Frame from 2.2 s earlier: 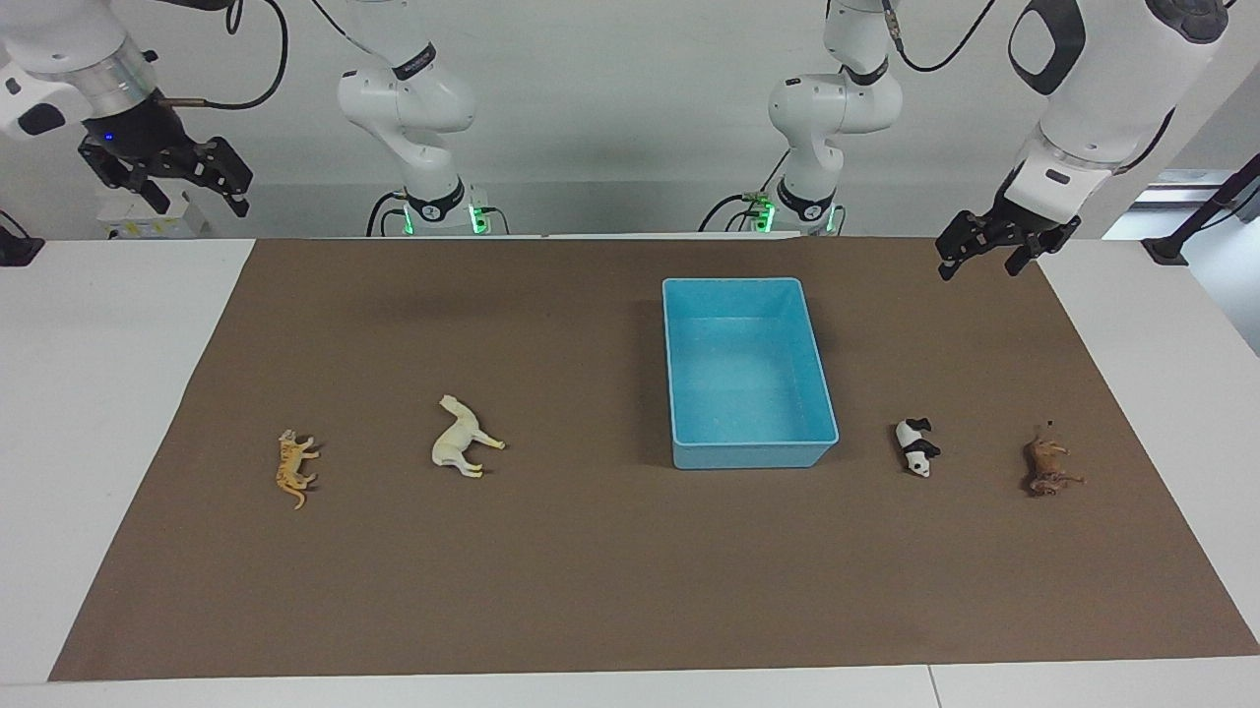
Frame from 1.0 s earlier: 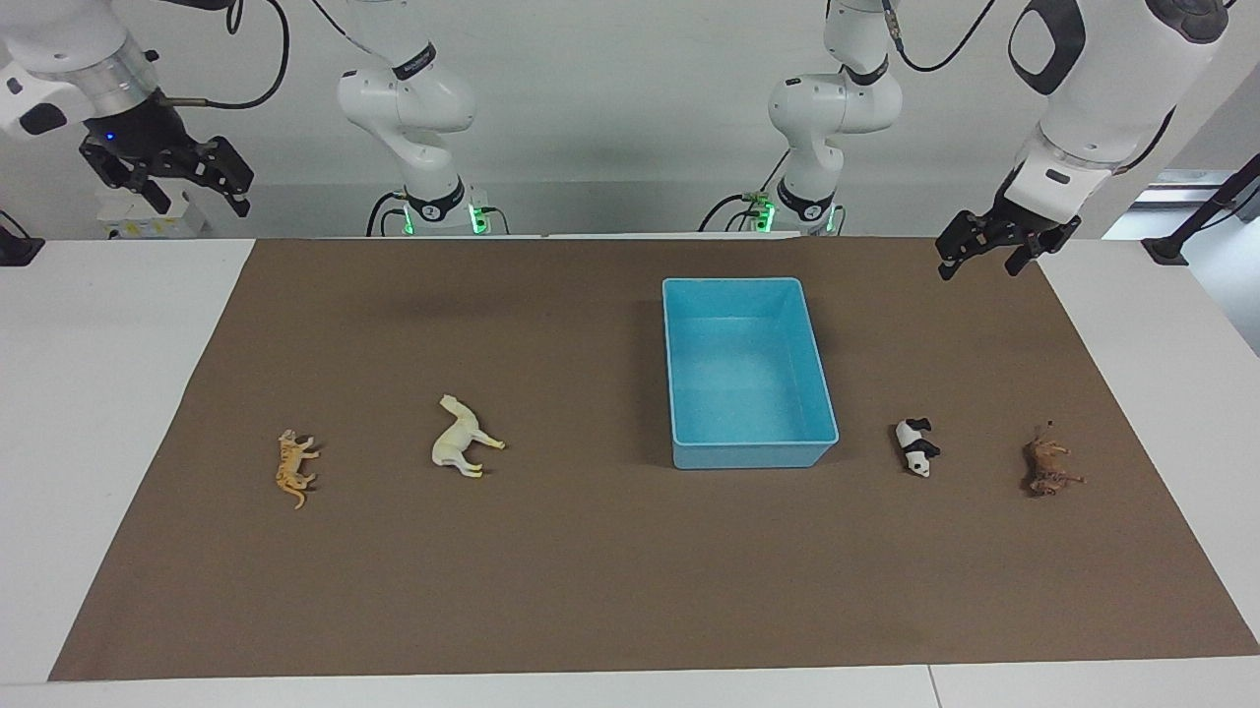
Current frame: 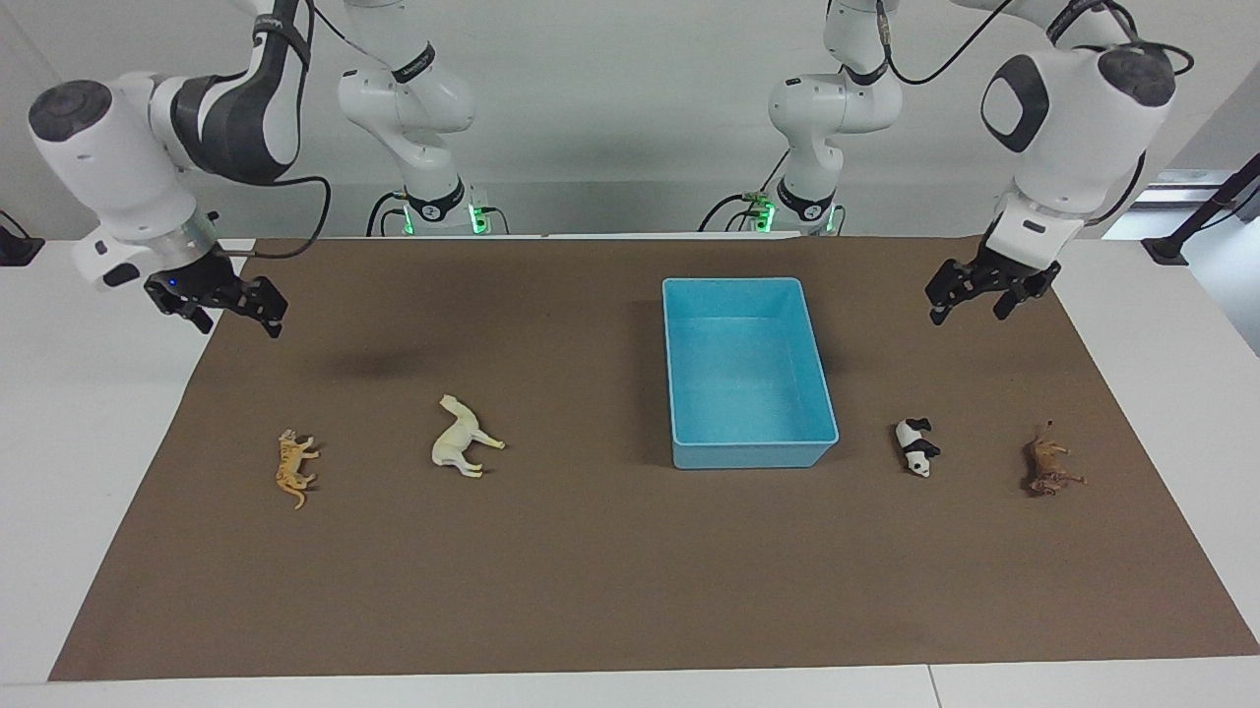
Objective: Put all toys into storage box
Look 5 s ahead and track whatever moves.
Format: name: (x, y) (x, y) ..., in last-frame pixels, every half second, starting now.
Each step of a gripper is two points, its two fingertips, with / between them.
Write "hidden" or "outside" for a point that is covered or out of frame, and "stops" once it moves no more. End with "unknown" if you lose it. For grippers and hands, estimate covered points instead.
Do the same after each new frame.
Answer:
orange toy tiger: (295, 466) (295, 466) (295, 466) (296, 467) (296, 469) (297, 471) (295, 444) (290, 385) (464, 363) (635, 351) (717, 370)
black and white toy panda: (916, 446) (916, 446) (916, 446) (918, 446) (923, 446) (929, 446) (858, 421) (707, 370) stops
robot's left gripper: (939, 322)/(998, 316) (911, 404)/(962, 397) (906, 421)/(955, 414) (898, 426)/(948, 419) (899, 440)/(937, 433) (910, 435)/(939, 429) (799, 387)/(828, 375) (743, 364)/(794, 343) (908, 389)/(965, 375) (1049, 420)/(1111, 412) (1050, 470)/(1109, 464)
robot's right gripper: (208, 330)/(272, 334) (215, 398)/(274, 401) (236, 445)/(294, 446) (246, 461)/(306, 457) (257, 469)/(314, 461) (281, 471)/(301, 468) (272, 459)/(294, 456) (276, 375)/(300, 375) (475, 340)/(497, 344) (664, 340)/(685, 344) (716, 352)/(742, 358)

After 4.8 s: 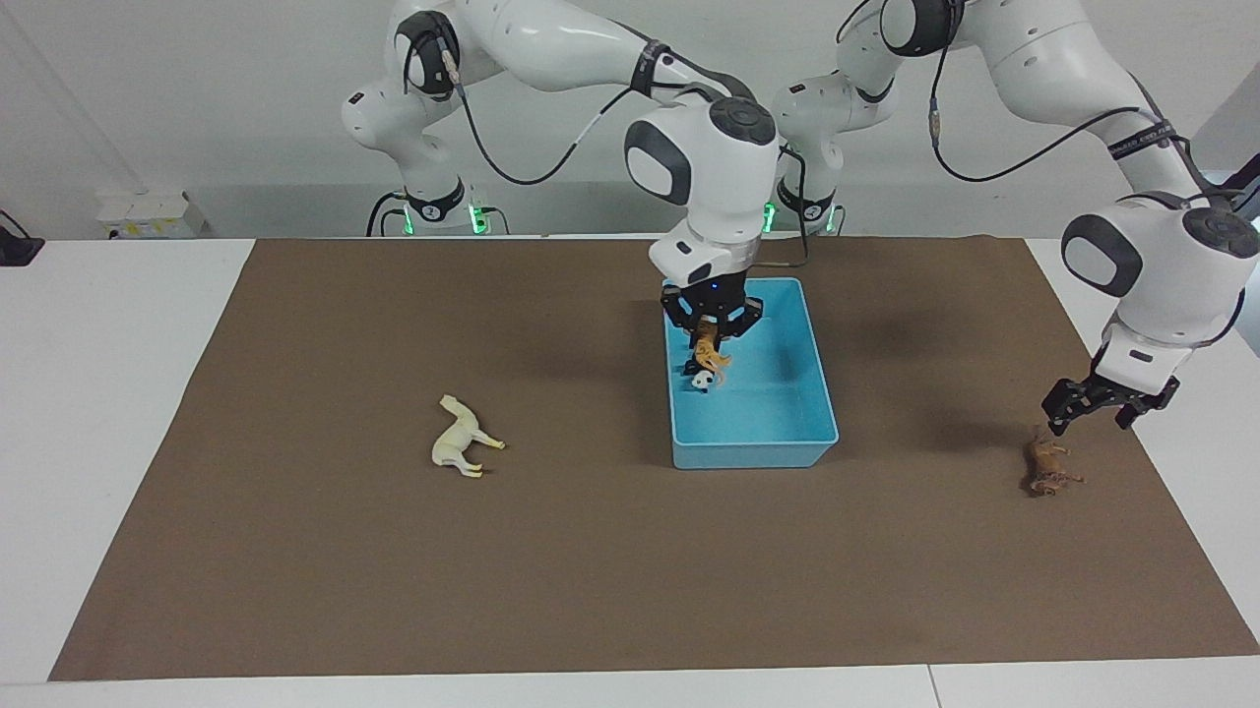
orange toy tiger: (709, 354) (725, 384) stops
cream toy horse: (461, 439) (461, 439) (461, 439) (461, 439) (461, 439) (461, 439) (458, 433) (449, 417) (436, 355) (466, 340) (632, 346)
brown toy lion: (1047, 464) (1047, 464) (1047, 464) (1047, 464) (1047, 464) (1047, 464) (1027, 441) (964, 380) (796, 365) (754, 370) (754, 370)
robot's left gripper: (1063, 451)/(1123, 444) (1045, 474)/(1105, 469) (1037, 481)/(1096, 477) (1036, 484)/(1095, 480) (1028, 488)/(1087, 484) (1034, 484)/(1085, 481) (1047, 467)/(1086, 464) (947, 408)/(985, 396) (761, 384)/(809, 363) (866, 377)/(923, 356) (1021, 312)/(1084, 298)
robot's right gripper: (711, 355)/(731, 358) (691, 343)/(740, 358) (550, 368)/(601, 403) (425, 436)/(472, 473) (415, 439)/(470, 453) (416, 447)/(470, 457) (425, 448)/(472, 452) (428, 416)/(453, 419) (414, 338)/(443, 342) (450, 334)/(478, 339) (630, 328)/(657, 334)

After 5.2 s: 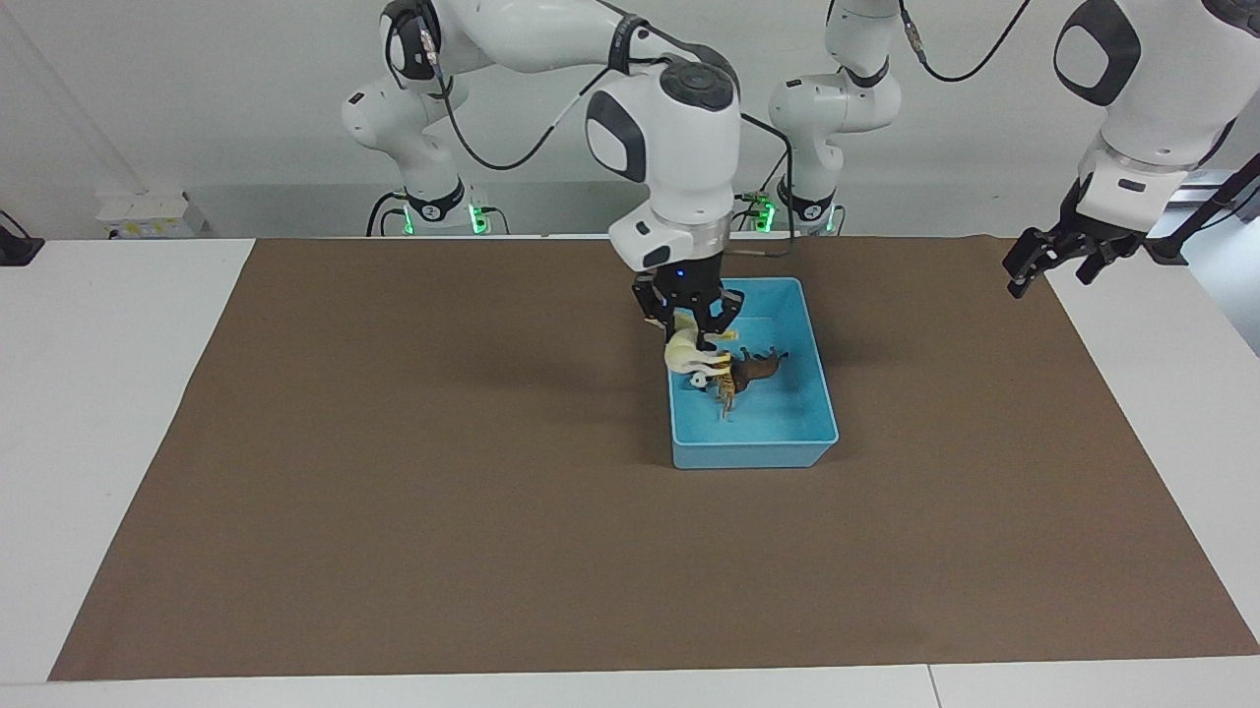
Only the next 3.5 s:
cream toy horse: (693, 348) (748, 392) (749, 409) stops
robot's left gripper: (1019, 289)/(1083, 276) (993, 282)/(1056, 271) (981, 281)/(1045, 271) (961, 283)/(1026, 276) (955, 284)/(1019, 278) (944, 281)/(1007, 277) stops
robot's right gripper: (675, 344)/(701, 350) (723, 354)/(765, 360) (641, 339)/(701, 361) (368, 356)/(425, 385) (160, 351)/(235, 352) (140, 238)/(210, 235) (162, 216)/(234, 213) (169, 227)/(242, 225)

